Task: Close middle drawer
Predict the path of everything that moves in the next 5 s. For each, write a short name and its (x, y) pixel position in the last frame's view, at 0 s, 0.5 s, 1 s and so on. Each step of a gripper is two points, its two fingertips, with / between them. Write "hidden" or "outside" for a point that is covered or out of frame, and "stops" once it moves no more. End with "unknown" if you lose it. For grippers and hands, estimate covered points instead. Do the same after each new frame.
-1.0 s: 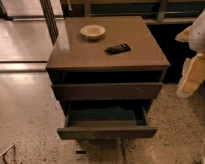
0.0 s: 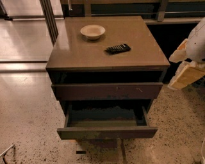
robot gripper: (170, 60)/(169, 87) (158, 88)/(158, 95) (147, 103)/(148, 107) (148, 111)/(149, 115) (149, 119)/(150, 124) (144, 130)/(145, 134) (140, 139)/(141, 143) (140, 140)/(141, 144) (135, 141)/(135, 143) (131, 140)/(131, 143) (128, 139)/(128, 142)

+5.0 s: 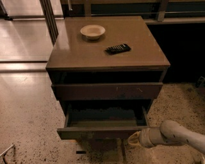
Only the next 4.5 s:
dark gray drawer: (107, 118) (107, 118) (107, 118) (107, 117) (107, 114) (107, 110) (106, 106) (106, 103) stops
robot gripper: (128, 139)/(128, 142) (128, 139)/(128, 142) (128, 136)/(128, 139) (129, 133)/(129, 136) (130, 128)/(130, 131) (130, 123)/(130, 125) (130, 118)/(130, 120) (129, 114)/(129, 117) (128, 114)/(128, 117) (129, 118)/(129, 121)

